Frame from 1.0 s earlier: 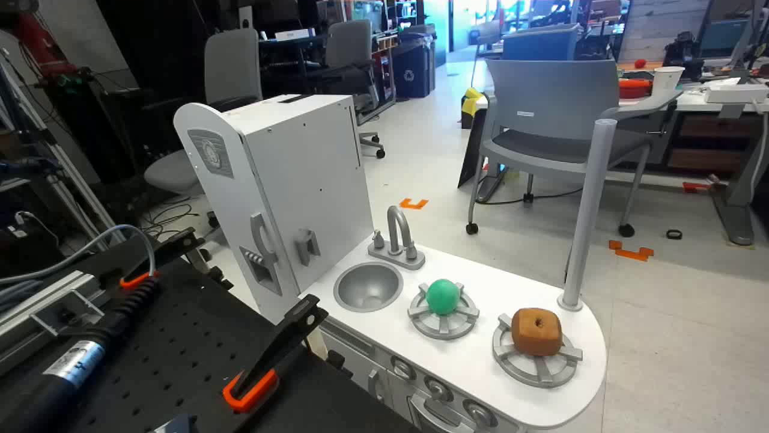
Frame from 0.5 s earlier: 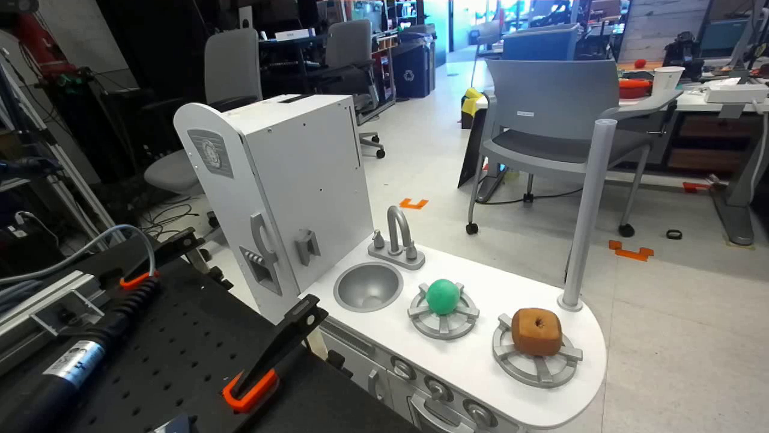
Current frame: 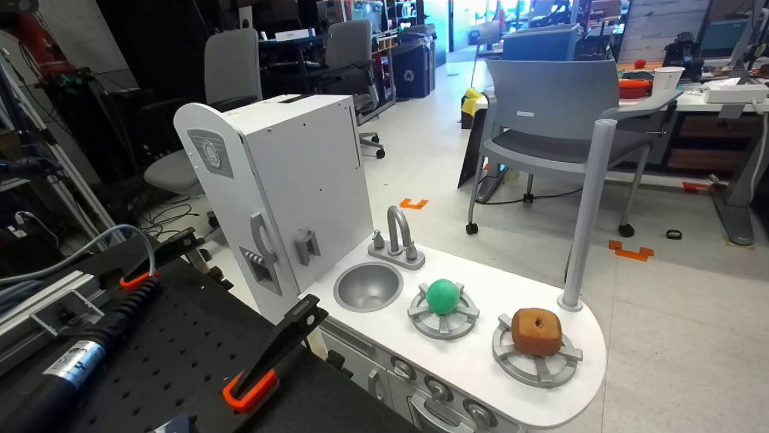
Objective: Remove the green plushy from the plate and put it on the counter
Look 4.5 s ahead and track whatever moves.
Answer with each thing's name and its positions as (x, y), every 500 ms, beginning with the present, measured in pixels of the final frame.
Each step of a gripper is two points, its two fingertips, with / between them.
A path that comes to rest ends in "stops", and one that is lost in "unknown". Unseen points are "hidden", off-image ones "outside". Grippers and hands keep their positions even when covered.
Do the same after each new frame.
green plush ball: (442, 297) (442, 297) (442, 297) (442, 297) (442, 297) (443, 298) (443, 298) (444, 302) (459, 334) (465, 354)
gripper: outside outside (412, 151)/(372, 138) (440, 253)/(404, 234) (462, 299)/(427, 281) (468, 304)/(435, 291) (455, 301)/(441, 295) (445, 299)/(438, 296) (468, 336)/(461, 332) (472, 361)/(464, 355)

